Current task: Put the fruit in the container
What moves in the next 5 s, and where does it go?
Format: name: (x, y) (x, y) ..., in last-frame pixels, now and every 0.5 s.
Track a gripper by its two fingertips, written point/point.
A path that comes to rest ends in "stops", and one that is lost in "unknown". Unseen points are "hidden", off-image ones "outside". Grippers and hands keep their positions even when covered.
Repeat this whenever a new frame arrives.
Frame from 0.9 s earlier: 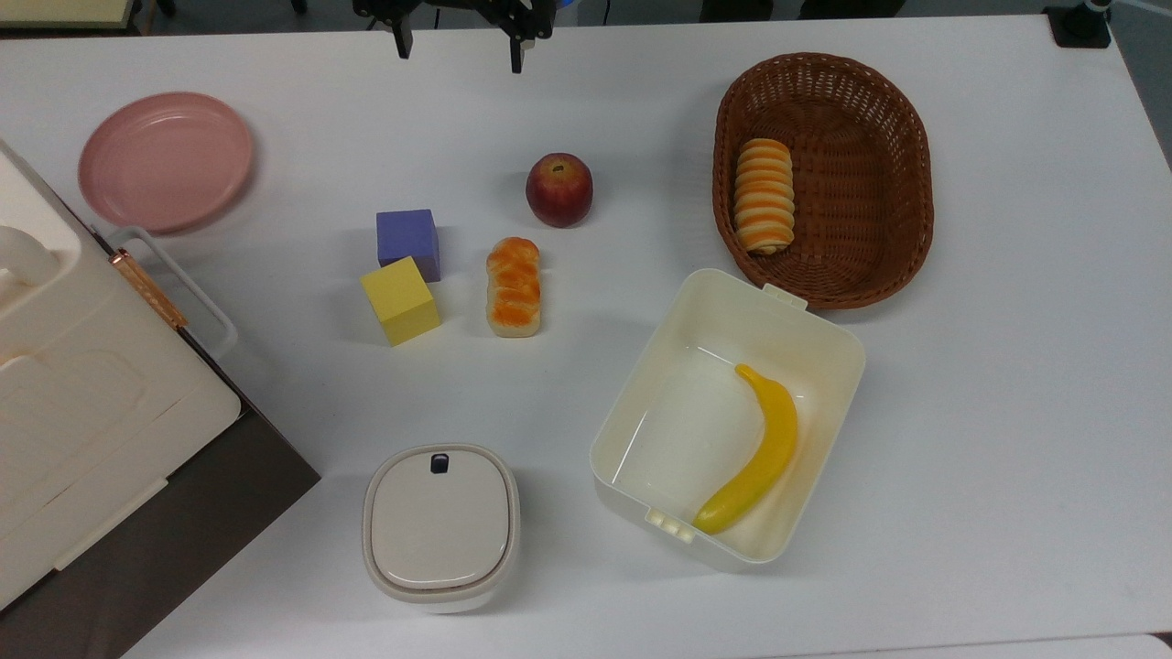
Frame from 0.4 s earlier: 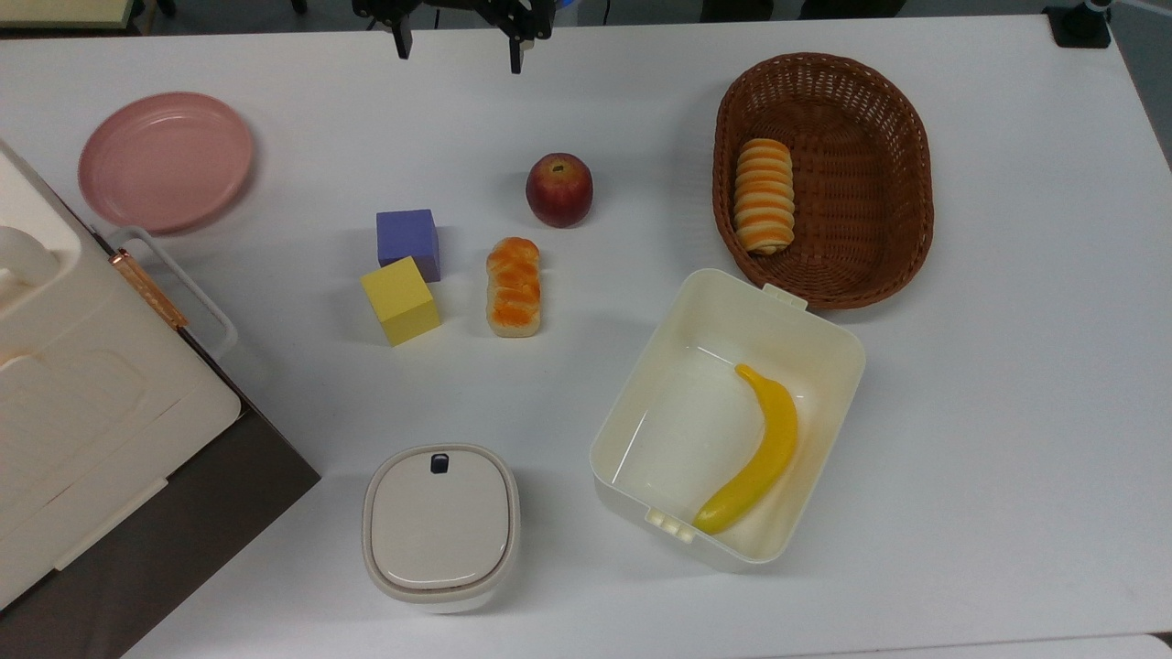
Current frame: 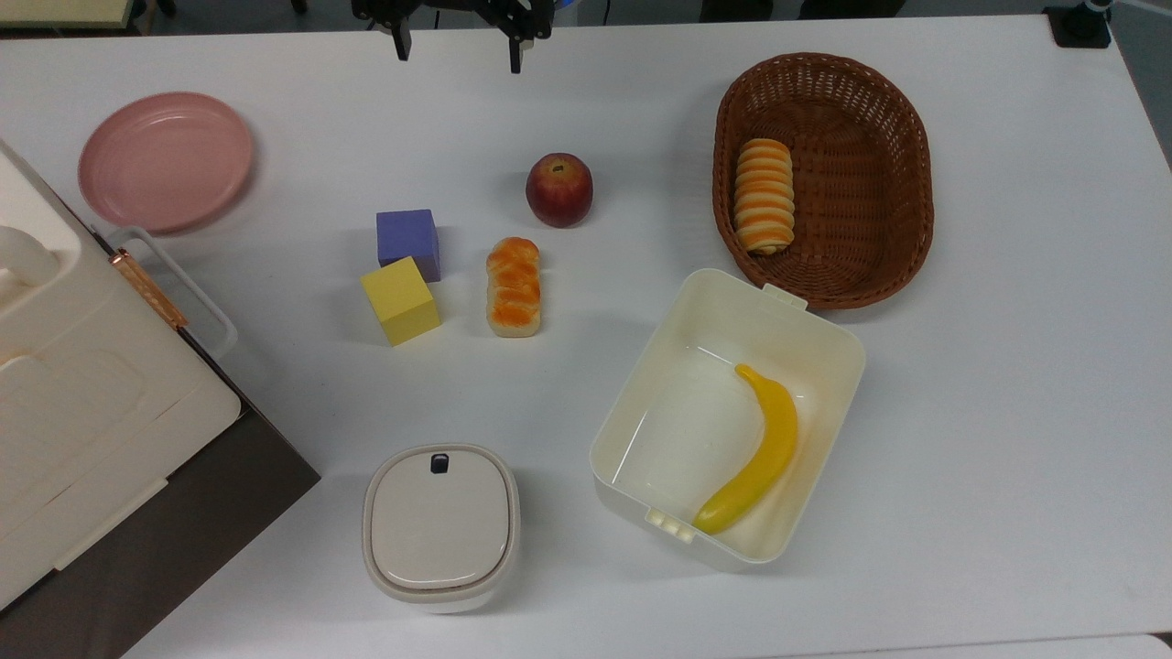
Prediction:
red apple: (559, 190) (559, 190) (559, 190) (559, 190) (559, 190) (559, 190) (566, 192) (601, 189) (661, 266) (739, 330) (721, 361)
black two-finger gripper: (403, 59)/(516, 71) (401, 69)/(513, 70) (450, 108)/(551, 102) (487, 151)/(578, 144) (508, 184)/(594, 177) (520, 198)/(603, 190) (531, 195)/(601, 187) (562, 186)/(640, 180) (617, 256)/(705, 250) (690, 325)/(781, 313) (662, 332)/(763, 318)

